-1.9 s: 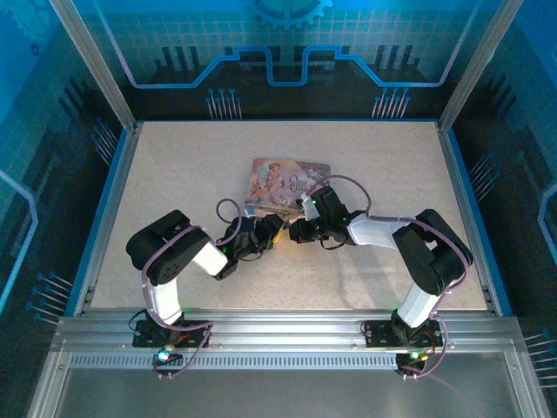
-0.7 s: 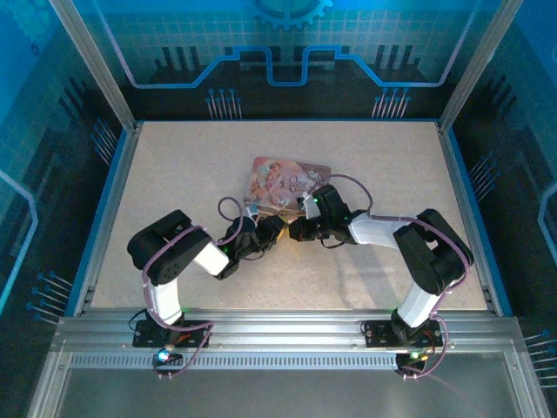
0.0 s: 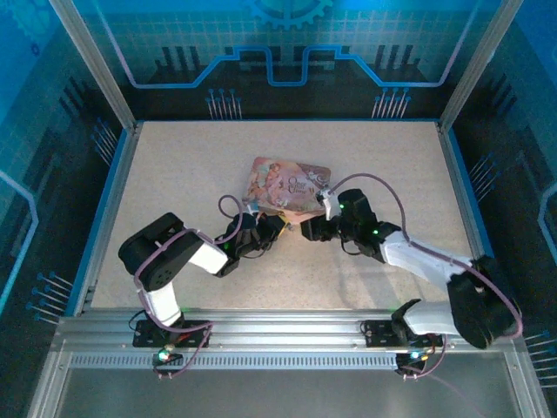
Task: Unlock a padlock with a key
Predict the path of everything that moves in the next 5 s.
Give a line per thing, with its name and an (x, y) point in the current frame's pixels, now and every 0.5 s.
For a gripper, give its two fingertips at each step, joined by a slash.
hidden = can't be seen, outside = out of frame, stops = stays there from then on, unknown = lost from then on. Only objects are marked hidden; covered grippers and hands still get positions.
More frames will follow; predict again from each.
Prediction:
small blue padlock: (287, 225) (286, 226) (285, 225) (285, 224) (285, 223) hidden hidden (286, 222) (291, 222) (299, 222) (303, 223)
small silver key: (291, 229) (289, 230) (288, 231) hidden hidden hidden hidden hidden (294, 229) (303, 229) (305, 230)
robot's left gripper: (283, 218)/(284, 218) (282, 219)/(282, 219) (282, 219)/(282, 219) (282, 217)/(282, 217) (283, 215)/(283, 215) (282, 215)/(283, 214) (281, 211)/(281, 210) (281, 218)/(283, 213) (256, 210)/(265, 199) (236, 189)/(254, 174) (245, 188)/(264, 178)
robot's right gripper: (303, 222)/(315, 218) (300, 239)/(309, 222) (294, 242)/(299, 227) (293, 232)/(297, 222) (293, 229)/(296, 220) (293, 221)/(293, 221) (292, 218)/(292, 218) (292, 225)/(292, 225) (297, 230)/(297, 230) (305, 230)/(305, 230) (307, 230)/(307, 230)

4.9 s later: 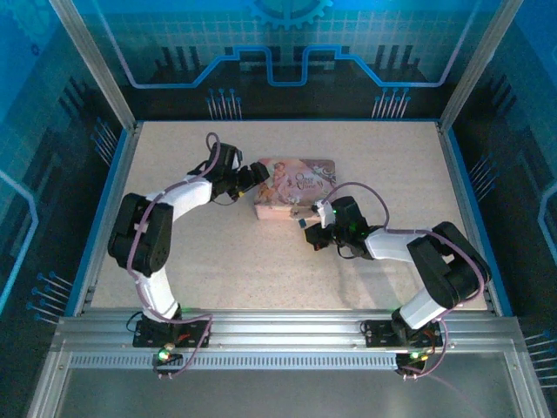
pink illustrated tin box: (295, 189) (289, 194) (285, 198) stops
small blue padlock: (302, 222) (305, 226) (306, 229) (302, 230) (296, 228) (295, 228) (294, 229) (293, 231) (293, 233) (294, 235) (297, 237)
small silver key: (305, 229) (307, 233) (309, 236) (302, 237) (291, 234) (290, 235) (289, 235) (289, 236) (288, 238) (290, 242) (293, 245)
robot's left gripper: (245, 185)/(264, 174) (243, 194)/(260, 186) (236, 212)/(254, 204) stops
robot's right gripper: (307, 230)/(307, 230) (309, 232)/(309, 232) (311, 238)/(311, 238) (317, 244)/(323, 245) (310, 224)/(322, 224) (301, 221)/(311, 220) (296, 221)/(303, 221) (296, 223)/(301, 222) (298, 226)/(301, 226) (300, 227)/(300, 227) (303, 227)/(303, 227)

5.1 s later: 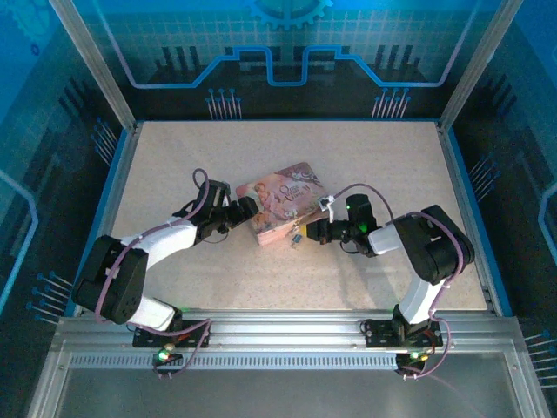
pink illustrated tin box: (283, 202) (283, 202) (283, 202) (282, 200) (281, 199) (281, 198) (283, 190) (286, 179) stops
small blue padlock: (298, 237) (299, 236) (301, 234) (301, 230) (303, 227) (308, 223) (314, 220) stops
small silver key: (293, 246) (295, 243) (296, 241) (296, 237) (298, 233) (303, 228) (306, 223) stops
robot's left gripper: (234, 216)/(252, 206) (234, 220)/(252, 210) (234, 222)/(253, 212) (232, 224)/(253, 213) (232, 225)/(254, 213) (232, 226)/(254, 214) (230, 214)/(252, 201) (227, 190)/(250, 179) (205, 178)/(231, 167) (170, 208)/(199, 196) (168, 208)/(200, 204)
robot's right gripper: (303, 228)/(303, 228) (305, 226)/(305, 226) (309, 224)/(309, 224) (309, 222)/(309, 222) (311, 217)/(311, 217) (317, 214)/(317, 214) (327, 224)/(328, 224) (343, 227)/(350, 229) (368, 206)/(382, 212) (388, 202)/(417, 211) (374, 205)/(404, 207)

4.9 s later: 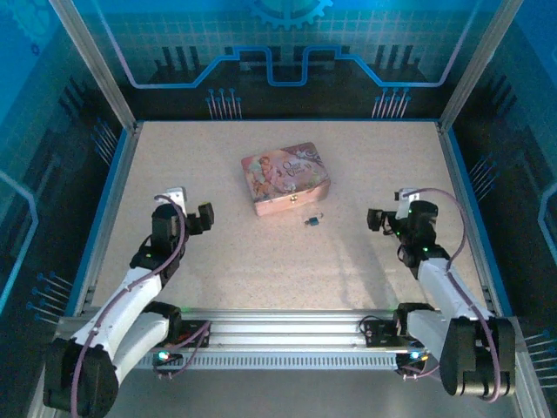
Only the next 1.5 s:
robot's left gripper: (166, 208)/(198, 203) (180, 207)/(211, 208) (183, 196)/(212, 198) (179, 192)/(208, 191)
robot's right gripper: (378, 208)/(408, 211) (366, 199)/(396, 198) (366, 194)/(395, 193) (364, 194)/(393, 193)

